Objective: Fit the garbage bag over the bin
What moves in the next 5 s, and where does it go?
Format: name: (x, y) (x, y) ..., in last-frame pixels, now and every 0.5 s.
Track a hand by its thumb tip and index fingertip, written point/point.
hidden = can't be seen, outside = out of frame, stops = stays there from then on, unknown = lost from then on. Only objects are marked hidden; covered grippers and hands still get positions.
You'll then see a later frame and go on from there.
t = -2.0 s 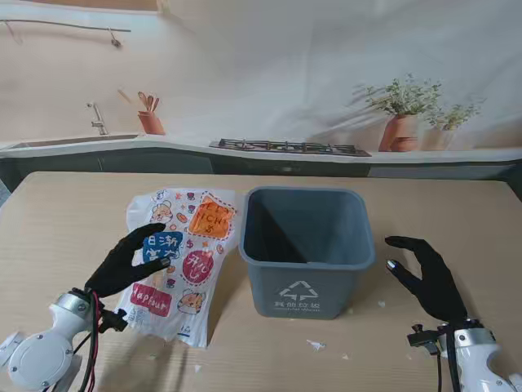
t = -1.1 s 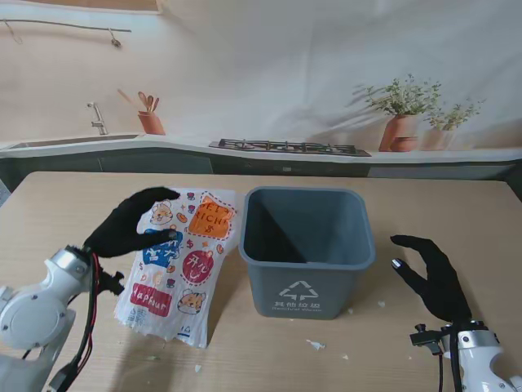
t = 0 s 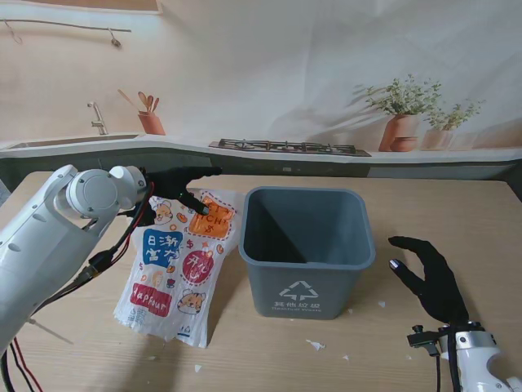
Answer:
white printed plastic bag: (181, 263) (174, 265) (173, 222) (167, 167) (171, 123) (243, 118) (281, 132) (287, 110) (303, 135) (303, 152) (301, 157)
left robot hand: (206, 211)/(220, 171) (198, 218)/(206, 192) (180, 178)/(184, 152) (173, 121)/(172, 95) (173, 74)/(167, 42) (235, 49)/(223, 10) (285, 62)/(281, 31) (301, 39)/(299, 10) (323, 74)/(323, 48) (325, 105)/(335, 89) (320, 110)/(333, 99)

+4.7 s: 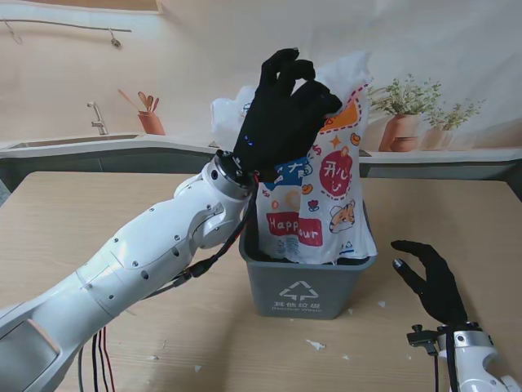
white printed plastic bag: (303, 159) (299, 155) (300, 170) (305, 194) (310, 202) (311, 207) stops
left robot hand: (326, 118)/(339, 105) (315, 105)/(329, 94) (314, 128)/(329, 117) (318, 172)/(334, 160) (316, 210)/(332, 195) (301, 230)/(313, 200) (291, 226)/(299, 198) (294, 224)/(303, 204) (300, 229)/(311, 211) (294, 229)/(302, 196) (271, 227)/(284, 166)
right robot hand: (396, 263)/(392, 244) (395, 262)/(392, 244) (395, 262)/(392, 244) (396, 262)/(392, 244) (396, 262)/(393, 244) (407, 255)/(410, 226) (391, 243)/(394, 195) (358, 241)/(352, 187) (332, 245)/(314, 196) (352, 234)/(339, 212) (364, 227)/(351, 209)

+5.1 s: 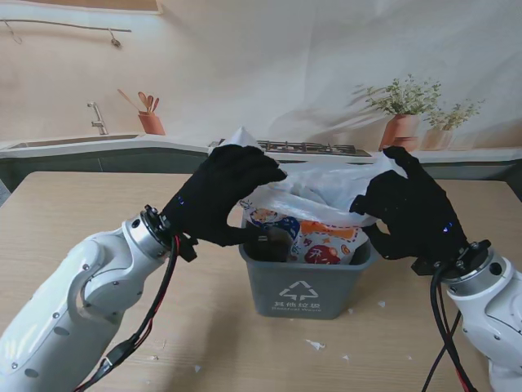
white printed plastic bag: (312, 209) (311, 210) (307, 223) (305, 232) (304, 238) (303, 242) (304, 243) (302, 242) stops
left robot hand: (266, 236)/(285, 176) (245, 210)/(257, 186) (233, 241)/(240, 225) (222, 258)/(229, 245) (214, 274)/(222, 263) (213, 282)/(222, 272) (213, 285)/(224, 275) (211, 285)/(221, 270) (210, 288)/(219, 268) (212, 290)/(217, 262) (213, 281)/(212, 262)
right robot hand: (365, 228)/(352, 209) (370, 231)/(357, 214) (381, 255)/(369, 243) (378, 274)/(363, 264) (377, 287)/(362, 279) (377, 291)/(362, 283) (378, 295)/(362, 285) (370, 313)/(358, 281) (375, 329)/(363, 277) (387, 331)/(376, 272) (384, 320)/(381, 278)

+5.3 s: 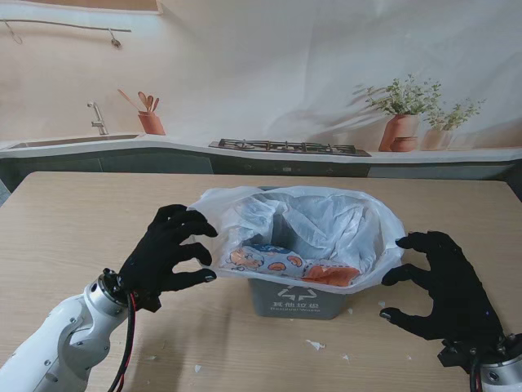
white printed plastic bag: (299, 239) (298, 239) (299, 238) (303, 238) (308, 239) (311, 241) (314, 244) (314, 243) stops
left robot hand: (214, 276)/(209, 262) (204, 259)/(205, 241) (198, 255)/(201, 220) (210, 271)/(217, 228) (235, 289)/(250, 244) (247, 289)/(256, 258) (248, 281)/(254, 260) (247, 283)/(257, 260) (247, 281)/(256, 256) stops
right robot hand: (383, 314)/(384, 282) (384, 306)/(387, 276) (381, 301)/(384, 274) (381, 300)/(382, 266) (381, 298)/(380, 254) (390, 292)/(387, 251) (430, 279)/(426, 235) (427, 260)/(429, 219) (449, 241)/(456, 201) (409, 201)/(414, 165) (388, 203)/(393, 170)

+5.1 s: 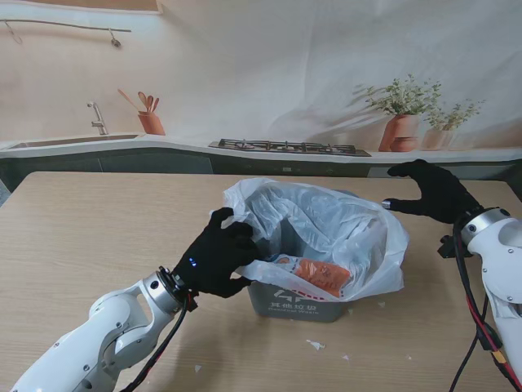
right robot hand: (384, 203)/(389, 171) (377, 207)/(380, 188) (380, 208)/(381, 197) (386, 204)/(384, 194) (389, 198)/(383, 188) (377, 195)/(378, 186) (370, 200)/(379, 188) (372, 208)/(379, 187) (368, 209)/(373, 189) (367, 220)/(368, 205) (368, 227)/(365, 211)

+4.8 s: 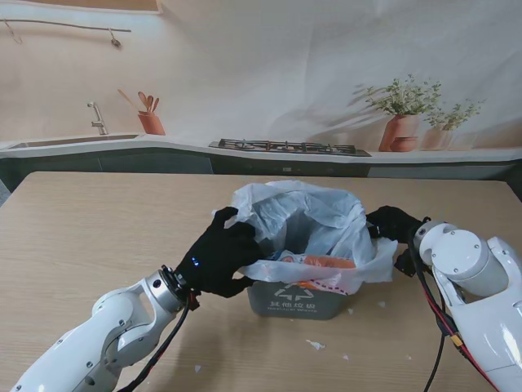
left robot hand: (253, 281)/(263, 256) (253, 281)/(263, 256) (254, 281)/(263, 256) (254, 281)/(264, 256) (255, 281)/(264, 256) (255, 282)/(266, 257) (261, 307)/(274, 256) (251, 302)/(265, 231) (223, 222)/(226, 183) (234, 198)/(231, 169) (233, 196)/(229, 184)
right robot hand: (369, 232)/(366, 217) (365, 219)/(362, 203) (386, 193)/(389, 164) (354, 230)/(342, 200) (335, 263)/(321, 236) (334, 278)/(324, 259) (333, 271)/(327, 256) (331, 267)/(327, 253) (328, 265)/(323, 251) stops

